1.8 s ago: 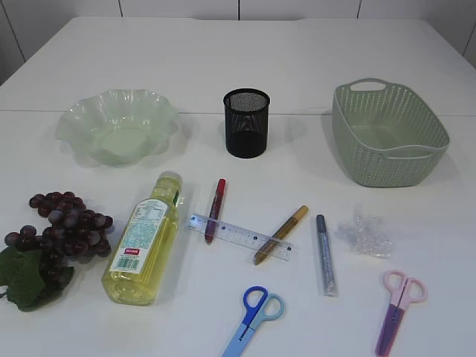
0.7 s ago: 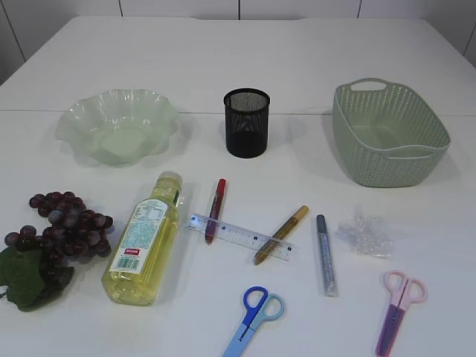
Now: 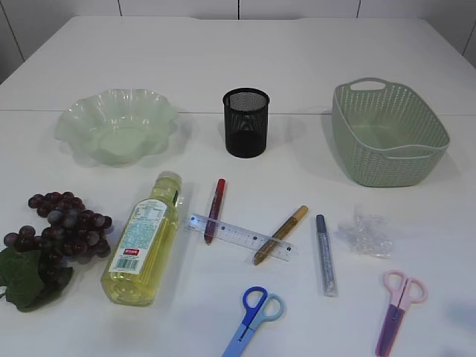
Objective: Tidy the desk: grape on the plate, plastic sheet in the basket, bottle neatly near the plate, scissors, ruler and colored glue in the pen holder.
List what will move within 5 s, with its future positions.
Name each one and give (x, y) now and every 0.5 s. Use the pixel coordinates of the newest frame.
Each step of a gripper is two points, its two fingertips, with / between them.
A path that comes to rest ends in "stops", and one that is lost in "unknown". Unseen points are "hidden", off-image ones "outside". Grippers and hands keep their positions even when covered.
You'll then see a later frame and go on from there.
dark purple grape bunch with leaf: (58, 244) (58, 244) (58, 244) (58, 244) (57, 249) (55, 256) (56, 253) (55, 243) (47, 216) (41, 154) (36, 73)
robot's left gripper: outside outside outside/(38, 201) (33, 215)/(66, 237) (40, 229)/(70, 251) (49, 241)/(77, 262) (59, 258)/(69, 266) (68, 235)/(77, 239) (46, 209)/(57, 212) (30, 139)/(42, 142) (15, 60)/(27, 62)

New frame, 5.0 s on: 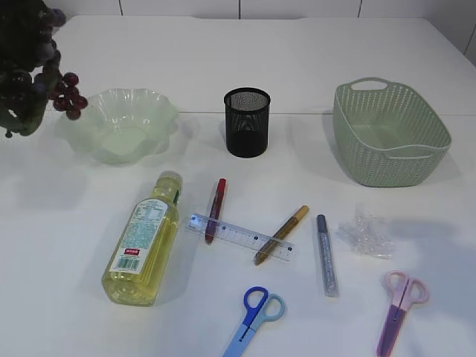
dark purple grape bunch with leaf: (35, 77) (43, 37) (79, 54) (99, 72) (100, 87) (108, 96) (114, 103) (121, 111) (125, 116) stops
robot's left gripper: (16, 61)/(29, 63) (28, 8)/(40, 10) (81, 18)/(91, 19) (99, 67)/(108, 67) (102, 80)/(111, 80) (105, 91)/(119, 90) (100, 92)/(124, 90) (93, 77)/(119, 76) (63, 92)/(94, 91) (54, 81)/(87, 78) (41, 42)/(75, 36)
robot's right gripper: outside outside outside outside outside outside outside outside outside outside (413, 217)/(456, 222)

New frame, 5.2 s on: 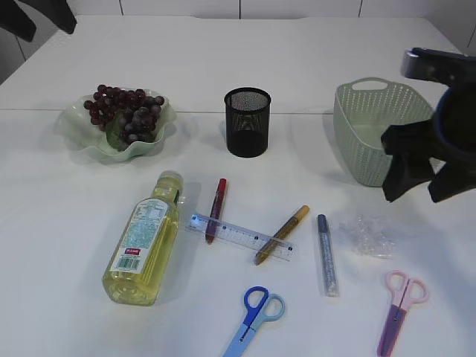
crumpled clear plastic sheet: (366, 235) (366, 235) (366, 235) (367, 241) (369, 245) (371, 246) (347, 194) (363, 76) (417, 77) (399, 100) (381, 123)
robot's left gripper: (36, 33)/(70, 27) (35, 32)/(69, 25) (23, 32)/(58, 28) (22, 32)/(57, 28) (17, 22)/(51, 18) outside outside outside outside outside outside
robot's right gripper: (388, 195)/(429, 197) (359, 204)/(393, 194) (354, 228)/(383, 216) (347, 233)/(376, 220) (353, 239)/(375, 229) (364, 233)/(366, 232) (340, 181)/(343, 181) (357, 59)/(359, 59) (420, 61)/(422, 61) (397, 87)/(419, 90) (389, 84)/(425, 88)

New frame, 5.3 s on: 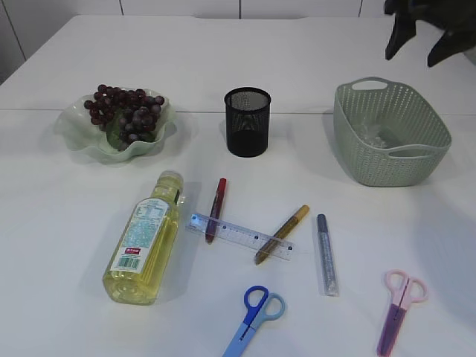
bottle of yellow liquid: (145, 241) (145, 241) (145, 241) (145, 241) (145, 241) (145, 241) (144, 241) (142, 240) (130, 228) (119, 217) (92, 194)
robot's left gripper: outside (14, 37)/(49, 33) (60, 111)/(111, 110) (102, 183)/(149, 186) (118, 208)/(162, 210) (130, 209)/(172, 210) (133, 226)/(174, 227) (136, 229)/(176, 231) (136, 235)/(170, 237) (127, 236)/(157, 241) (99, 185)/(132, 189)
robot's right gripper: (392, 54)/(429, 60) (430, 64)/(475, 71) outside outside outside outside stops

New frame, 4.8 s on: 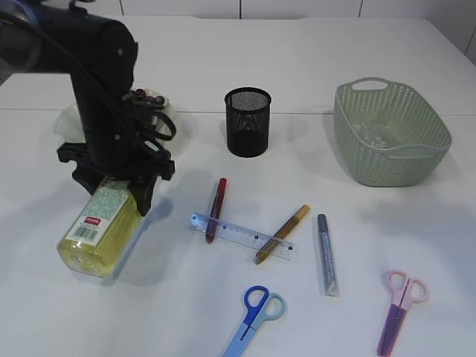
bottle of yellow liquid: (111, 210) (53, 162) (25, 122) (20, 112) (29, 99) (39, 100) (53, 132) (68, 146) (74, 150) (76, 150) (79, 151)
robot's left gripper: (109, 205)/(141, 211) (56, 154)/(94, 158) outside/(28, 108) (3, 97)/(38, 98) (23, 98)/(56, 97) (13, 72)/(45, 69) (44, 124)/(73, 122) (62, 141)/(89, 140) (69, 141)/(96, 141) (70, 141)/(101, 142) (74, 144)/(106, 149)

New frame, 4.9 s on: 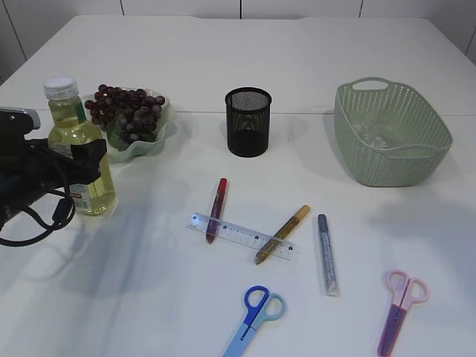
robot's left gripper: (73, 141)/(105, 144) (69, 145)/(102, 149) (65, 142)/(100, 146) (59, 122)/(95, 126) (47, 95)/(86, 99) (2, 51)/(46, 52) outside outside outside outside/(9, 113) outside/(16, 105)
robot's right gripper: outside outside outside outside outside outside outside outside (466, 190)/outside outside (474, 222)/outside

